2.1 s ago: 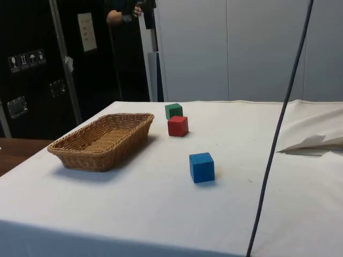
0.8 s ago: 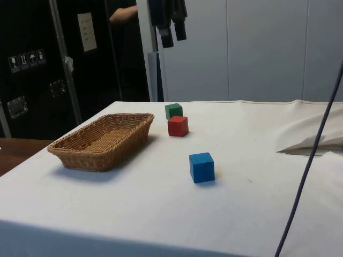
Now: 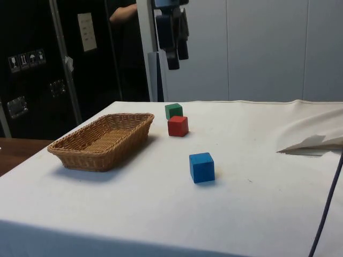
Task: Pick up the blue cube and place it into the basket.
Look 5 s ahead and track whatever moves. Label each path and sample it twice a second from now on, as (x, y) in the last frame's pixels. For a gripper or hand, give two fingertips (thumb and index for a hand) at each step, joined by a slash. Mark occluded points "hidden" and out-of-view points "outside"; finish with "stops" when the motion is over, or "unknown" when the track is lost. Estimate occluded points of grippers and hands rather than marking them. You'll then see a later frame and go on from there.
black robot gripper: (174, 69)/(184, 58) (183, 87)/(189, 75) (192, 104)/(194, 89) (197, 120)/(198, 105) (201, 139)/(200, 124) (203, 158)/(201, 141) (204, 173)/(200, 155) stops

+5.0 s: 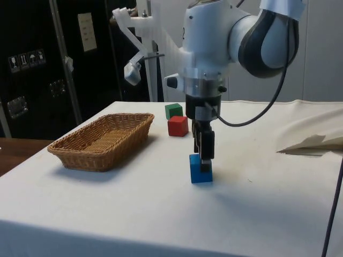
blue cube: (201, 169) (201, 169) (201, 169) (201, 170) (196, 158) (186, 142) (171, 125) (156, 108) (142, 97) (126, 90) (111, 82)
black robot gripper: (205, 171)/(199, 153) (205, 172)/(199, 154) (205, 180)/(199, 161) (204, 181)/(200, 167) (198, 169)/(195, 156) (187, 153)/(185, 141) (172, 136)/(171, 125) (157, 118)/(158, 109) (141, 106)/(144, 98) (125, 98)/(129, 91) (108, 90)/(115, 83)
human hand: outside outside outside (120, 55)/(117, 62) (111, 63)/(110, 69) (106, 69)/(105, 75) (107, 71)/(106, 77) (108, 74)/(107, 79) outside outside outside

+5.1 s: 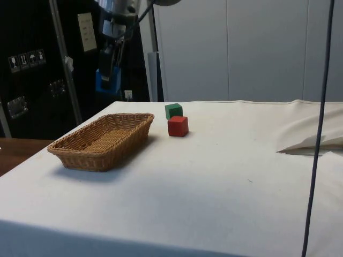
blue cube: (108, 81) (106, 79) (106, 86) (105, 96) (107, 108) (108, 120) (108, 129) (106, 135) stops
black robot gripper: (105, 88)/(112, 82) (102, 86)/(110, 80) (102, 93)/(109, 87) (102, 104)/(108, 97) (104, 115)/(109, 108) (106, 126)/(110, 119) (106, 135)/(110, 129) (104, 141)/(109, 132) (103, 139)/(109, 129) (99, 128)/(106, 119) (94, 111)/(101, 104)

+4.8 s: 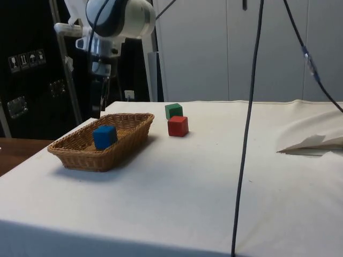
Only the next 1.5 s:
black robot gripper: (95, 118)/(102, 110) (91, 102)/(99, 95) (89, 90)/(97, 84) (88, 85)/(96, 79)

